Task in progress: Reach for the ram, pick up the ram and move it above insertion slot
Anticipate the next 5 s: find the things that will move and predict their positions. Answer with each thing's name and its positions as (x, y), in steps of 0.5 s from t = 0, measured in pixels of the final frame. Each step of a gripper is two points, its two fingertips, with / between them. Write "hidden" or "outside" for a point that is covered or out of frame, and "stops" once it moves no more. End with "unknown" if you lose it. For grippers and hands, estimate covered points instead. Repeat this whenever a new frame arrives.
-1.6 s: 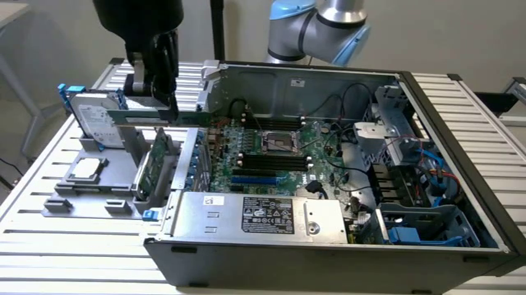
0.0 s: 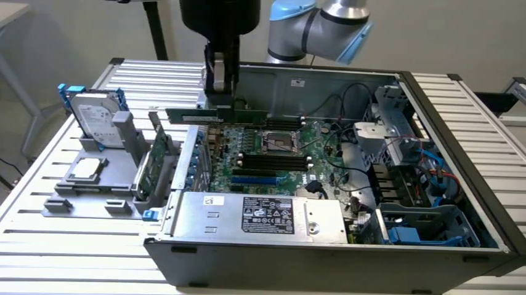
green RAM module: (216, 117) (228, 113) (240, 109) (252, 104) (264, 100) (269, 93) (273, 90) (276, 87) (279, 85) stops
gripper: (229, 116)/(229, 117) (246, 114)/(246, 116) (261, 111)/(261, 113) (270, 106)/(270, 108) (276, 101)/(277, 102) (281, 94)/(281, 95) (285, 89)/(285, 90) (288, 86)/(288, 87) (290, 84)/(291, 85) stops

